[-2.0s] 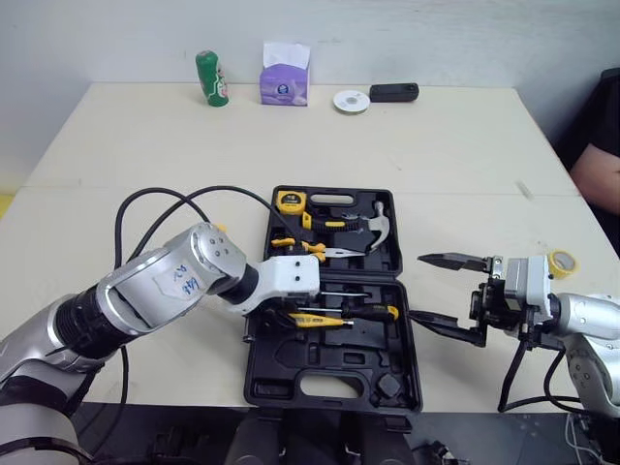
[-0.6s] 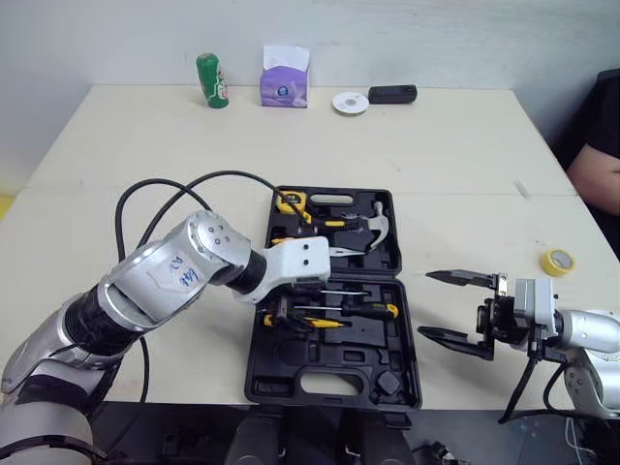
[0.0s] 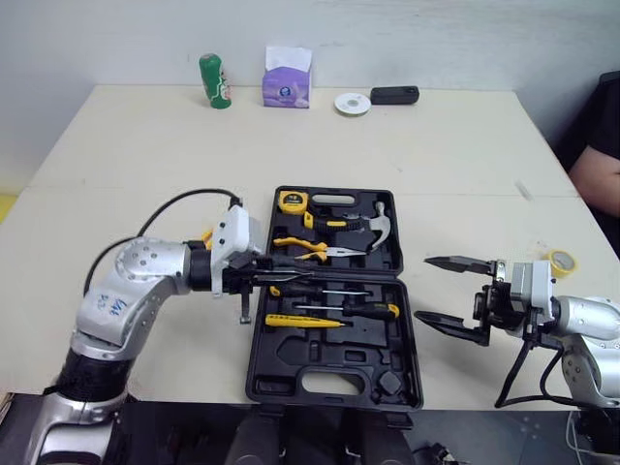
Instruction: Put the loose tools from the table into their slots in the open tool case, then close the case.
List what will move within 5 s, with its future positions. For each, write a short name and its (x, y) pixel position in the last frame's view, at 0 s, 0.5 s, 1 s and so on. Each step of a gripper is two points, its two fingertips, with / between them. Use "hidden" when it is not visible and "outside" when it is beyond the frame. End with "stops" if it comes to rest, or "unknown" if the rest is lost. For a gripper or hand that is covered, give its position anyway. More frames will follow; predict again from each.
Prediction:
yellow voltage tester pen: (308, 322) (308, 322) (306, 323) (304, 324) (302, 325) (301, 325) (299, 326) (297, 327) (295, 328) (292, 329) (290, 328)
yellow utility knife: (196, 254) (196, 254) (193, 255) (191, 258) (190, 259) (187, 260) (185, 261) (183, 262) (179, 264) (176, 265) (173, 266)
yellow tape roll: (561, 264) (561, 264) (557, 262) (554, 261) (551, 260) (549, 258) (546, 257) (543, 256) (539, 253) (534, 250) (532, 248)
black plastic tool case: (334, 299) (334, 299) (332, 299) (331, 301) (330, 301) (328, 301) (326, 301) (324, 301) (322, 302) stops
left gripper: (316, 268)/(314, 275) (316, 300)/(312, 306) (317, 312)/(314, 318) (313, 318)/(310, 323) (301, 298)/(298, 304) (286, 267)/(283, 274) outside outside outside outside (152, 253)/(183, 272)
right gripper: (423, 260)/(413, 313) (420, 255)/(410, 307) (418, 253)/(407, 305) (415, 254)/(405, 307) (428, 250)/(417, 301) (448, 243)/(434, 293) outside outside outside outside (431, 219)/(410, 271)

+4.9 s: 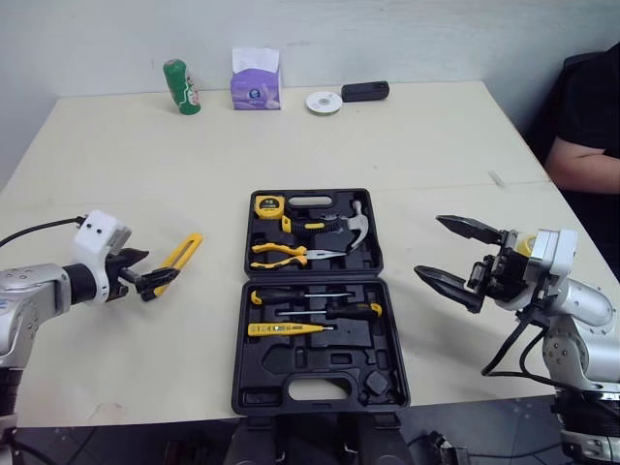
yellow voltage tester pen: (290, 328) (290, 327) (288, 328) (290, 327) (293, 326) (301, 324) stops
yellow utility knife: (173, 266) (173, 266) (170, 269) (223, 271) (281, 293) (326, 347) (324, 354) stops
yellow tape roll: (532, 248) (532, 248) hidden hidden (539, 251) (549, 256) stops
left gripper: (150, 252)/(181, 271) (162, 256)/(189, 277) (169, 267)/(177, 276) (222, 267)/(226, 286) (278, 286)/(281, 312) (316, 333)/(321, 362) (315, 340)/(320, 368) (314, 341)/(319, 367) (317, 333)/(318, 371) (320, 323)/(317, 375) (328, 345)/(325, 362)
right gripper: (435, 217)/(413, 268) (415, 229)/(398, 284) (411, 224)/(392, 277) (425, 237)/(409, 291) (434, 258)/(423, 313) (433, 284)/(429, 343) (428, 282)/(424, 342) (427, 281)/(423, 341) (436, 286)/(431, 346) (447, 292)/(442, 351) (453, 304)/(451, 367)

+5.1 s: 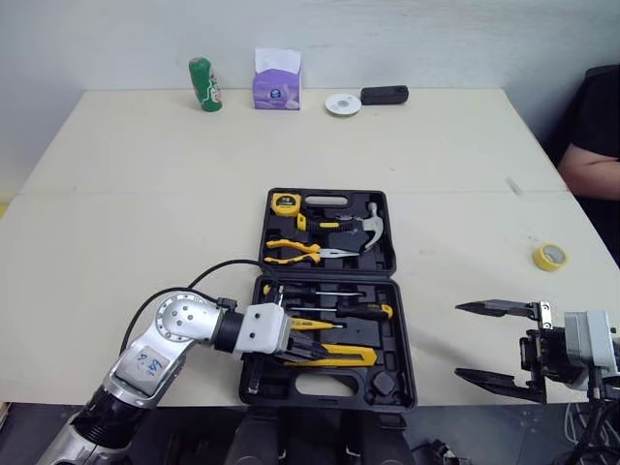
yellow voltage tester pen: (302, 325) (302, 325) (302, 325) (303, 327) (301, 328) (297, 329) (293, 330) (290, 332) stops
yellow tape roll: (550, 257) (550, 257) (548, 260) (548, 262) (546, 259) (541, 256) (535, 253) (532, 251) (533, 249) stops
black plastic tool case: (328, 300) (328, 300) (328, 302) (329, 305) (327, 305) (324, 305) (320, 305) stops
left gripper: (330, 352)/(327, 358) (332, 351)/(328, 357) (331, 350)/(328, 356) (328, 339)/(325, 346) (262, 288)/(271, 308) (110, 273)/(129, 299) (23, 300)/(27, 307) (48, 262)/(52, 269) (135, 228)/(159, 262) (230, 230)/(251, 282) (266, 235)/(284, 290)
right gripper: (454, 306)/(453, 371) (452, 300)/(448, 362) (442, 296)/(436, 357) (451, 296)/(442, 353) (518, 287)/(492, 330) (599, 271)/(552, 299) outside (618, 250)/(589, 272) (563, 234)/(534, 264) (546, 227)/(527, 262) (541, 232)/(528, 266)

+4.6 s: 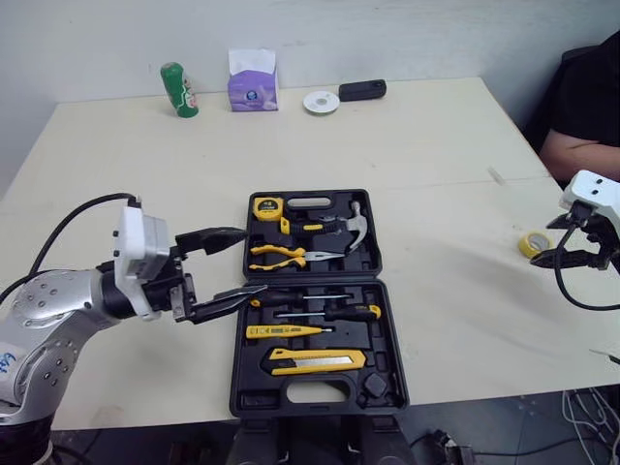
yellow tape roll: (534, 245) (534, 245) (534, 245) (535, 246) (534, 247) (526, 249) (507, 237) (428, 276) (405, 350) (389, 379) (378, 377)
left gripper: (249, 232)/(268, 287) (270, 235)/(288, 291) (286, 238)/(303, 294) (288, 238)/(307, 295) (291, 239)/(310, 296) (295, 243)/(311, 301) (296, 254)/(307, 316) (292, 264)/(298, 330) (302, 304)/(301, 368) (304, 318)/(308, 382) (298, 318)/(305, 381)
right gripper: (545, 227)/(529, 262) (540, 234)/(528, 268) (535, 240)/(526, 272) (533, 242)/(520, 272) (531, 244)/(519, 274) (522, 246)/(510, 272) (505, 236)/(501, 252) (431, 275)/(430, 294) (409, 349)/(415, 371) (394, 377)/(402, 401) (383, 374)/(391, 397)

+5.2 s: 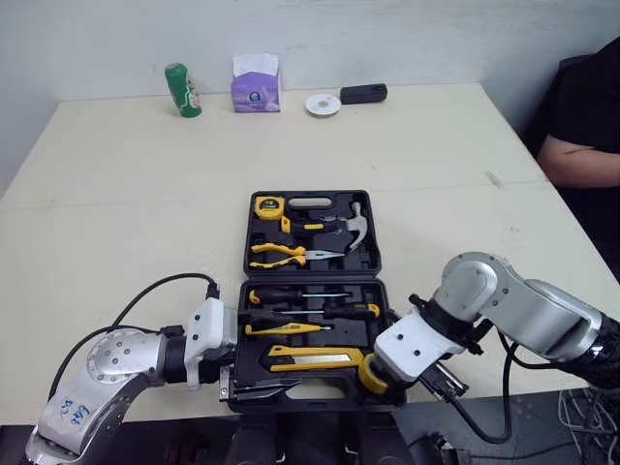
yellow tape roll: (376, 374) (381, 379) (384, 381) (381, 380) (377, 381) (385, 383) (382, 383) stops
left gripper: (294, 319)/(303, 381) (293, 317)/(303, 378) (293, 316)/(302, 376) (293, 316)/(302, 376) (290, 316)/(300, 376) (270, 306)/(283, 361) (272, 311)/(282, 370) (275, 316)/(281, 379) (270, 311)/(276, 373) (211, 268)/(226, 297) (223, 269)/(232, 280)
right gripper: (381, 371)/(389, 394) (385, 376)/(393, 400) (387, 378)/(396, 402) (381, 374)/(413, 412) (379, 363)/(434, 418) (368, 328)/(369, 350) (365, 353)/(366, 368) (362, 377)/(363, 386) (364, 382)/(365, 390) (398, 311)/(399, 317) (393, 287)/(395, 293)

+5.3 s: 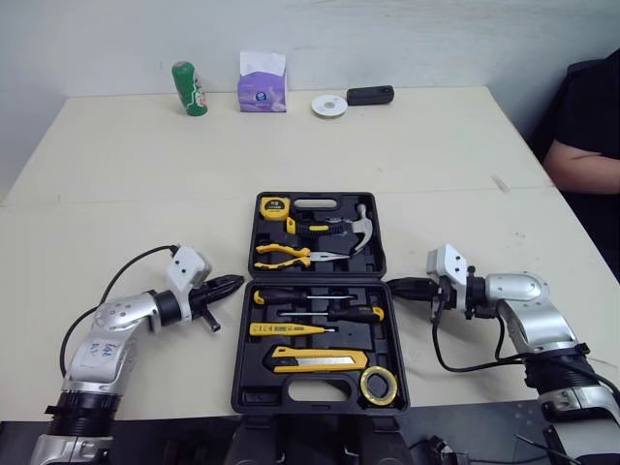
yellow voltage tester pen: (292, 329) (291, 326) (291, 313) (290, 312) (289, 312) (288, 311) (287, 311) (291, 311) (291, 303) (281, 269) (271, 268)
yellow utility knife: (315, 359) (315, 356) (316, 339) (316, 338) (314, 338) (313, 338) (313, 337) (317, 337) (317, 328) (302, 293) (291, 292)
yellow tape roll: (379, 386) (378, 379) (378, 354) (377, 354) (377, 354) (376, 353) (376, 351) (380, 350) (379, 342) (361, 310) (346, 308)
black plastic tool case: (320, 304) (318, 301) (317, 287) (317, 286) (315, 285) (314, 284) (314, 284) (317, 284) (317, 273) (305, 227) (293, 218)
left gripper: (242, 277)/(245, 281) (247, 275)/(249, 279) (237, 266)/(241, 272) (211, 251)/(225, 260) (201, 208)/(233, 212) (228, 223)/(246, 228) (251, 236)/(257, 242) (253, 237)/(261, 244) (254, 228)/(261, 236) (242, 191)/(249, 197) (229, 190)/(234, 197)
right gripper: (384, 283)/(387, 289) (378, 275)/(381, 281) (371, 257)/(374, 264) (375, 248)/(377, 258) (374, 227)/(375, 231) (364, 227)/(366, 233) (356, 226)/(360, 233) (356, 219)/(360, 228) (356, 209)/(360, 219) (356, 192)/(358, 200) (353, 189)/(353, 198)

